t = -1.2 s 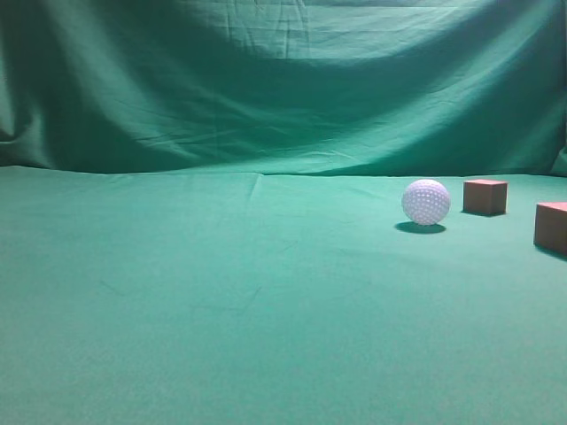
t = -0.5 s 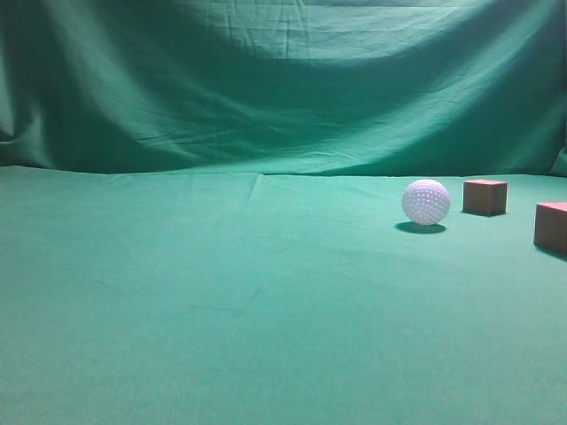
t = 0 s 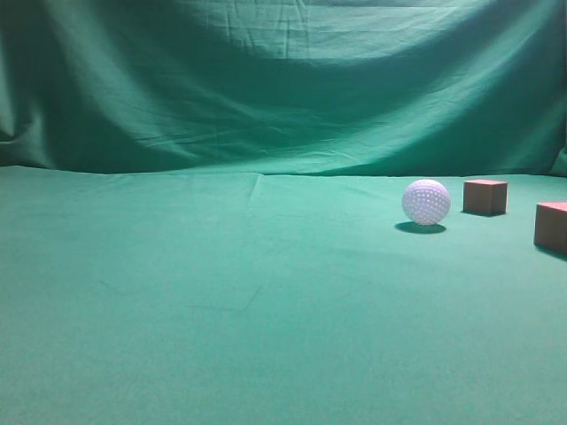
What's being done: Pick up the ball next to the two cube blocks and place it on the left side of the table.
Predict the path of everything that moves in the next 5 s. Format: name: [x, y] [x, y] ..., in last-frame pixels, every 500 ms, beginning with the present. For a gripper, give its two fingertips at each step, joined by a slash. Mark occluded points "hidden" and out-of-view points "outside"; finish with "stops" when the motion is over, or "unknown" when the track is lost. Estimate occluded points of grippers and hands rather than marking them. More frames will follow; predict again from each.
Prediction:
white dimpled ball: [426, 202] [426, 202] [426, 202] [426, 202] [426, 202] [426, 202] [405, 181] [254, 74] [11, 119] [5, 163] [2, 193]
black robot gripper: outside outside outside outside [424, 138]/[460, 140] [384, 205]/[452, 200] [371, 198]/[422, 181] [225, 80]/[269, 72] [0, 115]/[30, 113] [0, 139]/[42, 145] [0, 155]/[51, 167]

